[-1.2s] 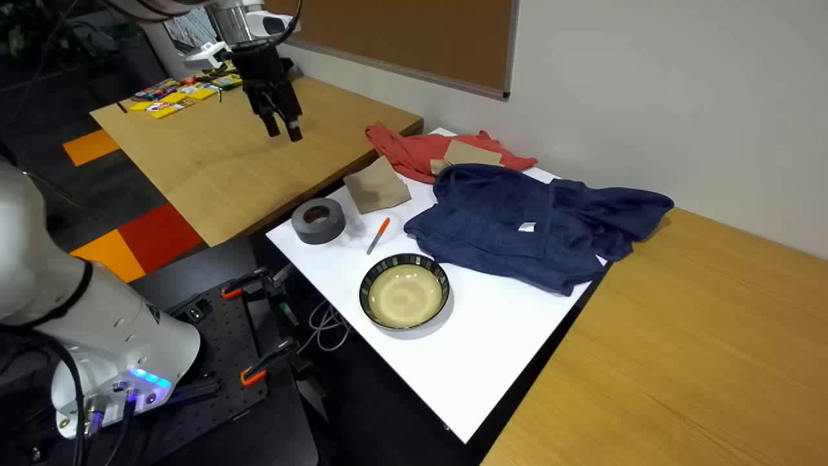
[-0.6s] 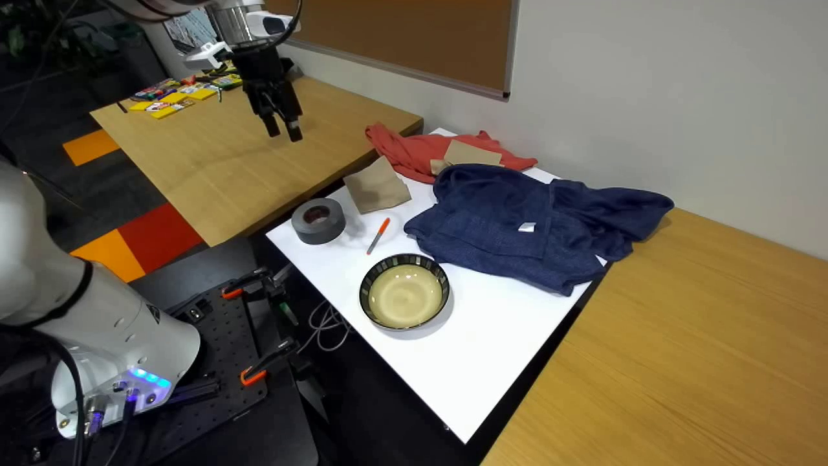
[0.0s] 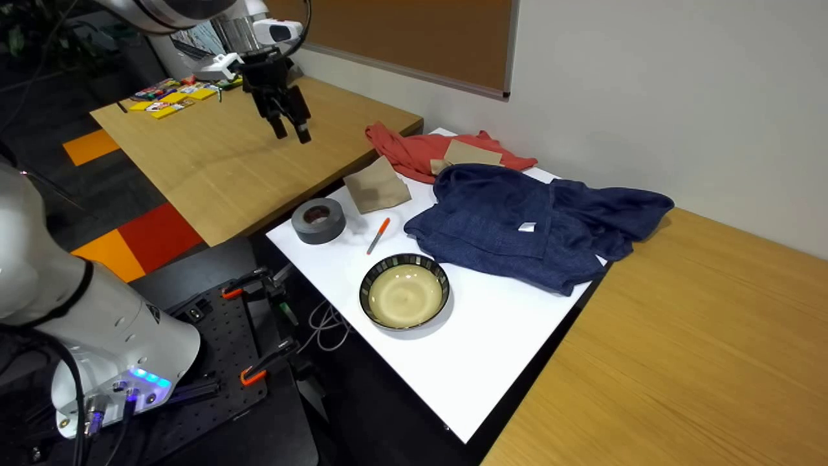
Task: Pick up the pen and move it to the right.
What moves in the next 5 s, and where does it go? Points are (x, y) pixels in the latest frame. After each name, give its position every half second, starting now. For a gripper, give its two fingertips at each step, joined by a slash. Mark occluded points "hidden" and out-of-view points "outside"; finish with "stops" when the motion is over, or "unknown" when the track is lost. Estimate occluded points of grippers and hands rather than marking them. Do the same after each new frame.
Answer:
pen with orange cap: (378, 236) (378, 236) (378, 236) (378, 236) (378, 236) (378, 236) (378, 236) (378, 236) (378, 233) (378, 222) (384, 208)
gripper: (307, 141)/(284, 137) (337, 159)/(312, 155) (356, 192)/(330, 186) (364, 215)/(337, 208) (376, 222)/(349, 214) (387, 227)/(361, 219) (389, 234)/(362, 225) (385, 238)/(362, 230) (383, 237)/(374, 234) (381, 232)/(377, 230) (386, 207)/(383, 205)

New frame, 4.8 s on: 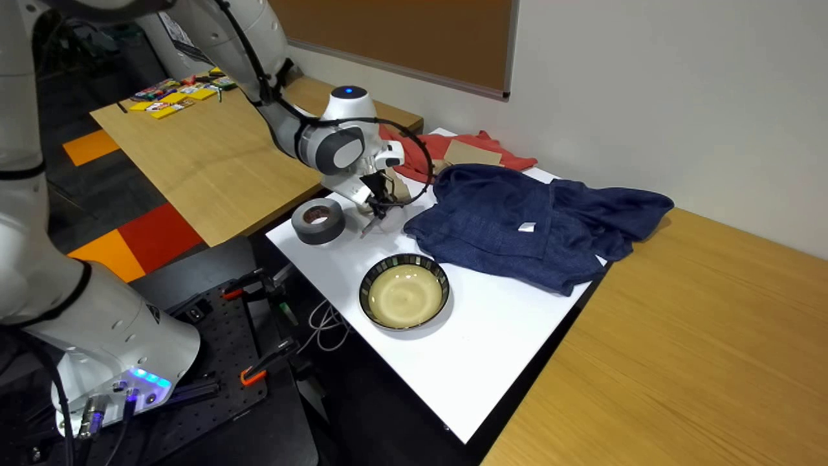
pen with orange cap: (378, 216) (394, 197) (402, 198) (430, 209) (472, 226) (499, 265) (505, 297) (499, 311) (493, 318) (493, 324) (492, 325)
gripper: (383, 217)/(379, 216) (397, 196)/(395, 194) (410, 200)/(409, 197) (417, 201)/(416, 199) (475, 226)/(474, 223) (501, 267)/(500, 264) (509, 301)/(508, 297) (502, 314)/(500, 310) (497, 321)/(495, 317) (498, 325)/(494, 317) (514, 324)/(501, 300)

